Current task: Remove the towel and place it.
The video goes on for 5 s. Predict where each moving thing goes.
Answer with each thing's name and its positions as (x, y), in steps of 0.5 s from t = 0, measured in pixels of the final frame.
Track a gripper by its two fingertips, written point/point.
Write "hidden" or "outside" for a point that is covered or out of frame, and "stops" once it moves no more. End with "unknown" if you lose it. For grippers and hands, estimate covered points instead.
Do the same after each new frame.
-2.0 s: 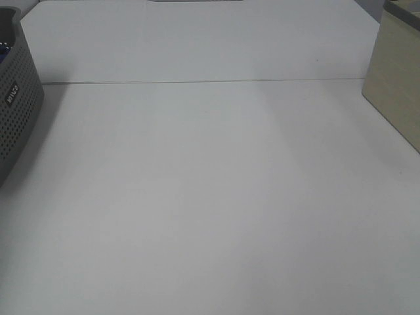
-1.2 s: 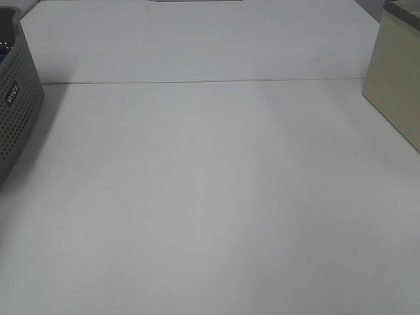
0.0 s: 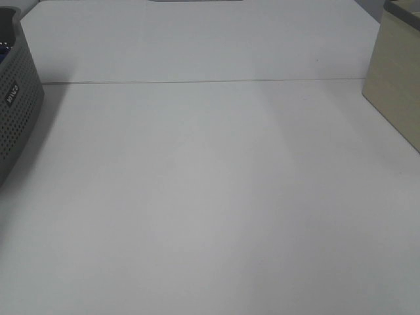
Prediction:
blue towel: (3, 55) (3, 50) (4, 43) (22, 42) (51, 47) (82, 61) (92, 65) (94, 67) (95, 69) (96, 64) (98, 46)
right gripper: outside outside outside outside (367, 131)/(408, 96) (304, 93)/(320, 64) (198, 101)/(210, 69) (140, 106)/(160, 78) (136, 98)/(149, 87) (139, 95)/(144, 90) outside

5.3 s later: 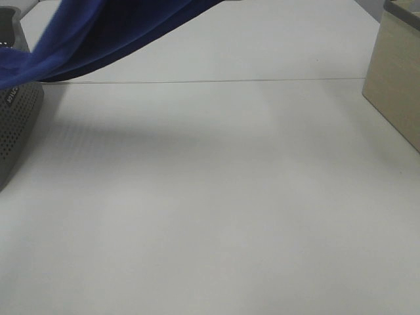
blue towel: (98, 34) (273, 60) (243, 73) (190, 68) (207, 56) (207, 53) (213, 48) (221, 44) (212, 46) (203, 48) (207, 49)

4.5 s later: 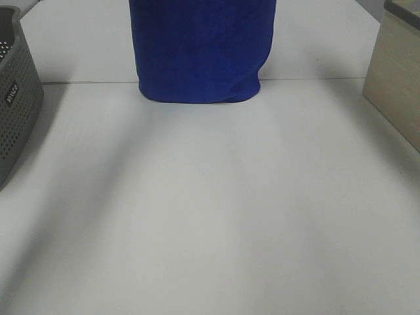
blue towel: (202, 49) (208, 49) (210, 49) (199, 57) (186, 66) (176, 76) (192, 94) (207, 124) (209, 219) (185, 236) (182, 233)
right gripper: outside outside outside outside outside outside outside (360, 67)/(365, 60) (361, 202)/(367, 197) (361, 305)/(367, 302) outside

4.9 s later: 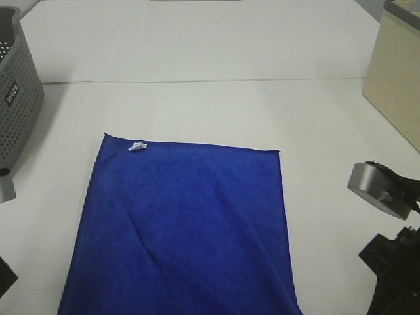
left gripper: outside outside outside outside outside outside (34, 281)/(73, 282) (60, 203)/(95, 208) (79, 156)/(109, 162) (69, 142)/(98, 144) (74, 146)/(101, 147)
right gripper: outside outside outside outside outside outside (309, 276)/(345, 280) (318, 167)/(351, 182) (314, 135)/(345, 150) (309, 138)/(341, 151) (305, 143)/(336, 155)

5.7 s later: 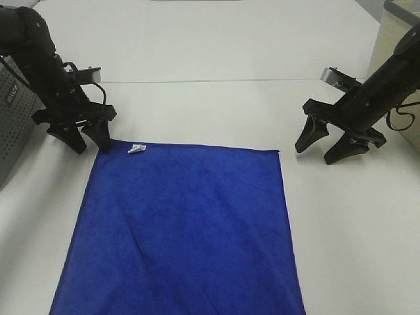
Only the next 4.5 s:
blue towel: (182, 234) (182, 234) (182, 234) (182, 234) (181, 235) (185, 231) (195, 218) (200, 205) (196, 199) (192, 196)
left gripper: (81, 151)/(106, 150) (84, 152)/(110, 150) (95, 153)/(122, 150) (107, 152)/(131, 152) (120, 155)/(124, 154) (121, 147)/(125, 146) (126, 113)/(130, 111) (133, 80)/(137, 78) (141, 61)/(145, 58) (140, 53)/(144, 50)
right gripper: (298, 150)/(327, 161) (285, 151)/(314, 163) (259, 153)/(288, 164) (248, 155)/(272, 163) (258, 158)/(264, 158) (258, 145)/(262, 146) (262, 107)/(266, 110) (252, 74)/(257, 77) (249, 67)/(252, 71) (244, 66)/(247, 69)

